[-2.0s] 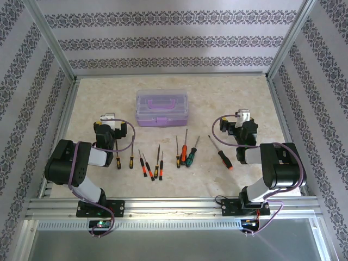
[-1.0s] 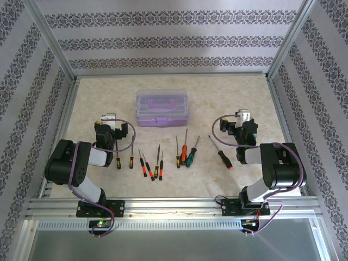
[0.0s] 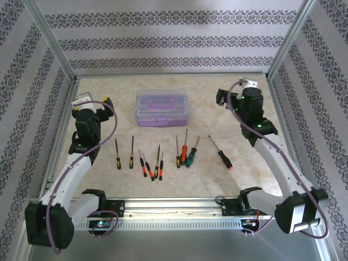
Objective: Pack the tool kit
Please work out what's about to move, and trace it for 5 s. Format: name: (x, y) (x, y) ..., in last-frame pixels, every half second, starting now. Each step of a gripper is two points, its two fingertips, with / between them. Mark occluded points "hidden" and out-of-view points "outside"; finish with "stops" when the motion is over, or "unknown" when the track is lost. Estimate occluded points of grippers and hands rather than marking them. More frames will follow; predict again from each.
robot's left gripper: (83, 105)/(104, 99) (98, 103)/(113, 95) (125, 92)/(137, 89) (133, 93)/(145, 90) (134, 105)/(145, 102) (144, 117)/(155, 116) (137, 108)/(152, 107) (133, 106)/(150, 104) (137, 108)/(153, 107) (139, 114)/(154, 112) (139, 114)/(155, 113)
robot's right gripper: (223, 91)/(244, 95) (214, 121)/(225, 126) (187, 128)/(191, 128) (181, 119)/(184, 119) (187, 108)/(192, 110) (180, 99)/(187, 102) (189, 107)/(197, 110) (195, 113)/(204, 115) (189, 112)/(198, 117) (183, 112)/(188, 116) (171, 121)/(177, 125)

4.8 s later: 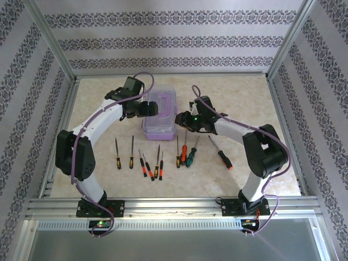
robot's left gripper: (139, 114)/(155, 112) (137, 115)/(153, 114) (136, 114)/(150, 114) (137, 113)/(150, 113) (139, 111)/(151, 111) (141, 109)/(152, 110) (142, 109)/(153, 110) (143, 109)/(153, 109) (143, 108)/(153, 109) (143, 108)/(155, 109) (149, 100)/(162, 101)
robot's right gripper: (175, 121)/(181, 125) (167, 120)/(174, 124) (177, 110)/(184, 115) (179, 101)/(184, 108) (174, 104)/(178, 111) (174, 102)/(176, 109) (177, 104)/(179, 113) (175, 102)/(177, 111) (174, 100)/(176, 111) (176, 99)/(178, 110) (180, 99)/(181, 110)

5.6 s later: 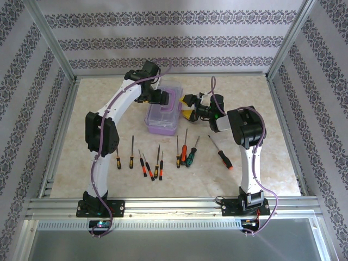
robot's right gripper: (180, 100)/(181, 111) (180, 100)/(181, 111) (180, 100)/(180, 111) (180, 99)/(179, 110) (181, 99)/(181, 110) (194, 88)/(192, 97) (182, 103)/(182, 113) (181, 102)/(180, 112) (181, 101)/(181, 111) (191, 92)/(190, 101) (197, 90)/(196, 96)

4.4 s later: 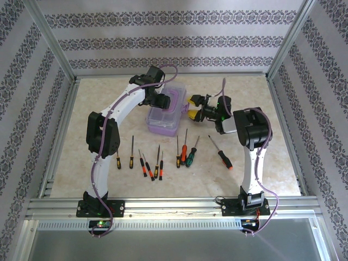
robot's left gripper: (152, 105)/(164, 108) (152, 104)/(165, 107) (153, 106)/(165, 108) (153, 107)/(165, 106) (152, 107)/(162, 102) (153, 106)/(163, 101) (145, 97)/(158, 91) (136, 114)/(152, 111) (121, 112)/(137, 105) (128, 114)/(139, 105) (131, 113)/(141, 104)
robot's right gripper: (187, 99)/(187, 110) (197, 87)/(195, 94) (196, 95)/(195, 102) (191, 102)/(192, 109) (180, 98)/(183, 105) (175, 98)/(178, 105) (174, 97)/(178, 103) (166, 94)/(171, 100) (159, 93)/(165, 98) (151, 93)/(158, 97) (141, 95)/(149, 98)

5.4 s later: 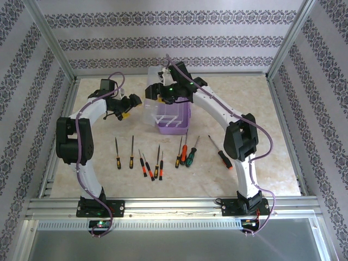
purple toolbox with clear lid: (167, 104) (167, 104) (167, 104) (167, 104) (166, 104) (164, 104) (163, 104) (160, 104) (158, 105) stops
robot's left gripper: (129, 114)/(140, 105) (121, 104)/(135, 95) (135, 78)/(157, 77) (138, 92)/(158, 95) (140, 100)/(156, 103) (141, 100)/(155, 103) (138, 102)/(150, 103) (133, 111)/(144, 109) (129, 114)/(140, 111) (126, 117)/(136, 112) (123, 118)/(133, 111)
robot's right gripper: (146, 96)/(156, 100) (162, 88)/(172, 92) (193, 97)/(203, 104) (191, 105)/(200, 112) (183, 111)/(192, 116) (184, 114)/(190, 117) (184, 114)/(188, 116) stops

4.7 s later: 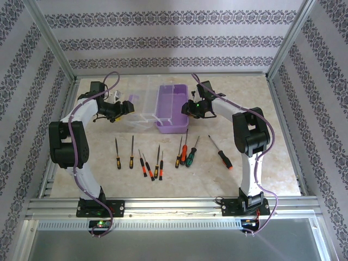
large black and red screwdriver: (221, 154) (221, 154) (221, 154) (221, 154) (221, 154) (221, 154) (221, 154) (221, 154) (218, 154) (215, 154) (209, 135)
robot's left gripper: (123, 117)/(133, 112) (119, 118)/(130, 111) (113, 114)/(125, 104) (136, 102)/(150, 96) (155, 117)/(169, 114) (156, 115)/(170, 112) (161, 117)/(174, 115) (163, 119)/(176, 116) (164, 119)/(177, 117) (164, 119)/(177, 116) (161, 118)/(175, 116)
robot's right gripper: (183, 113)/(188, 115) (184, 112)/(189, 114) (184, 110)/(193, 113) (201, 109)/(213, 111) (228, 134)/(241, 139) (227, 143)/(239, 149) (226, 146)/(237, 154) (223, 148)/(234, 155) (210, 156)/(221, 160) (211, 156)/(215, 157) (207, 141)/(211, 142)

